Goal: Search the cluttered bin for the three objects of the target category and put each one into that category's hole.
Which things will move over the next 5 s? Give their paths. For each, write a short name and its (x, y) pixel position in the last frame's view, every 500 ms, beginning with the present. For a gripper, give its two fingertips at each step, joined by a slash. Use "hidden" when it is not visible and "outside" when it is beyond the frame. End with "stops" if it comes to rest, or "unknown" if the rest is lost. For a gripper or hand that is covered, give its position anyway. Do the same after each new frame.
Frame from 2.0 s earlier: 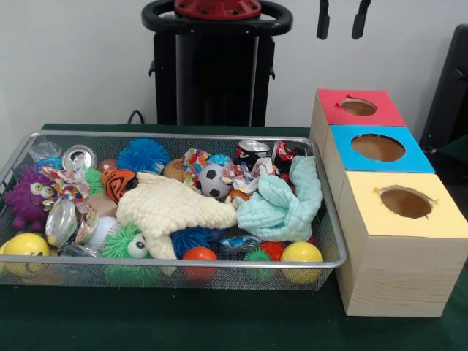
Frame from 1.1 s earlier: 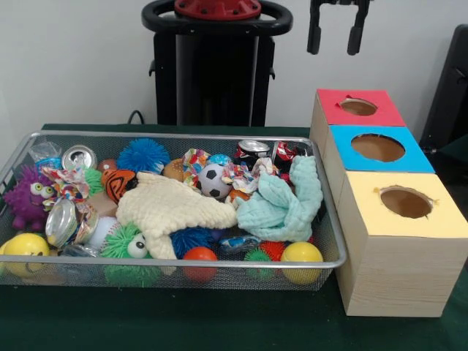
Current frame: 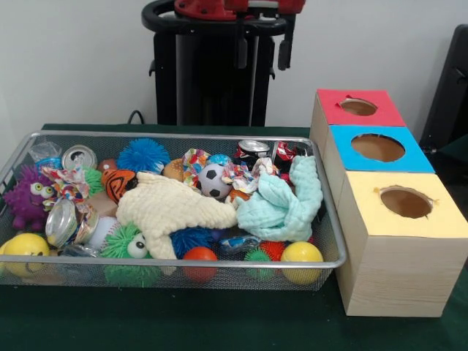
gripper: (275, 66)/(243, 65) (256, 69)/(224, 68) (233, 71)/(201, 71) (196, 73)/(164, 72) (155, 73)/(123, 72) (135, 75)/(104, 74) (148, 81)/(117, 80) (157, 101)/(128, 102) (164, 126)/(137, 127) (172, 144)/(146, 147) (178, 154)/(154, 158)

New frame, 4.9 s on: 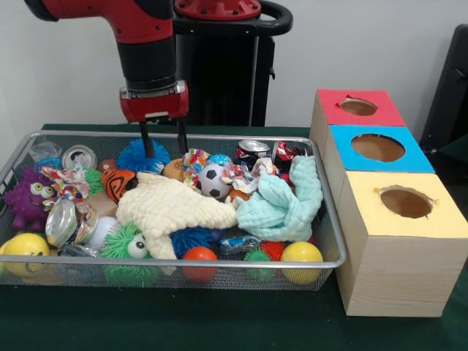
gripper: (178, 153)/(154, 157) (169, 155)/(146, 159) (161, 159)/(138, 163) (156, 162)/(133, 165) (146, 159)/(122, 162) (134, 155)/(109, 157) (134, 157)/(109, 159) (136, 167)/(112, 169) (133, 177)/(108, 179) (125, 186)/(100, 188) (123, 187)/(98, 190)

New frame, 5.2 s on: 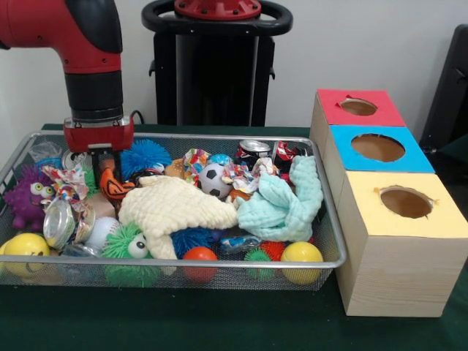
orange striped plush toy: (116, 186) (113, 187) (109, 179) (99, 152) (105, 120) (141, 87) (182, 66) (223, 56) (273, 49) (302, 49) (311, 57)
gripper: (115, 188)/(102, 190) (107, 191)/(107, 191) (105, 184)/(105, 184) (92, 157)/(92, 157) (87, 125)/(87, 125) (129, 92)/(129, 92) (171, 67)/(170, 67) (220, 58)/(220, 58) (268, 49)/(268, 49) (302, 48)/(302, 48) (302, 58)/(302, 58)

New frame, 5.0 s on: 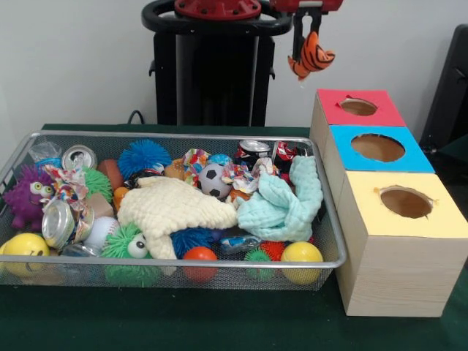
orange striped plush toy: (311, 57) (311, 67) (322, 73) (329, 77) (333, 82) (340, 87) (345, 88) (347, 89) (351, 90) (356, 92) (362, 96)
gripper: (300, 61)/(300, 61) (301, 70)/(301, 70) (316, 75)/(316, 75) (321, 79)/(321, 79) (324, 85)/(324, 85) (332, 87)/(332, 87) (336, 87)/(336, 87) (338, 89)/(338, 89) (342, 89)/(342, 89) (352, 92)/(352, 92) (352, 95)/(352, 95)

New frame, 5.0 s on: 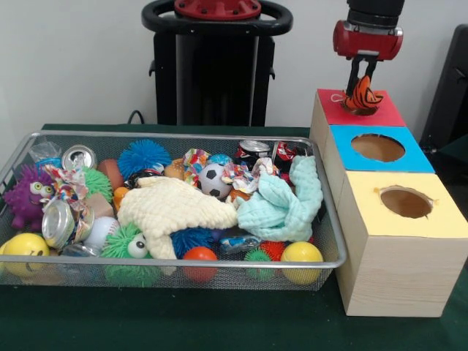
gripper: (352, 95)/(352, 95) (351, 96)/(351, 96) (352, 97)/(349, 97) (362, 99)/(339, 97) (361, 100)/(338, 98) (366, 95)/(343, 93) (375, 85)/(351, 83) (380, 78)/(355, 77) (362, 77)/(362, 77) (361, 78)/(361, 78) (355, 86)/(355, 86)

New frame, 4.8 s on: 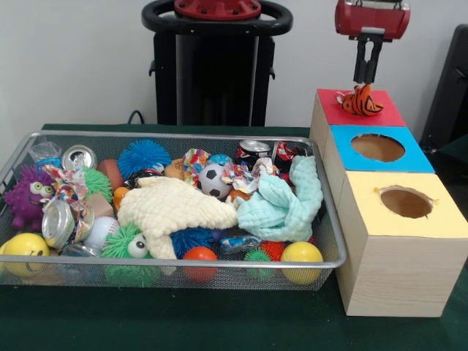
gripper: (359, 81)/(359, 81) (352, 90)/(352, 90) (345, 102)/(345, 102) (344, 112)/(344, 112) (344, 112)/(344, 112) (342, 104)/(342, 104) (344, 75)/(344, 75) (353, 74)/(353, 74) (356, 86)/(356, 86) (348, 102)/(348, 102) (340, 114)/(340, 114)

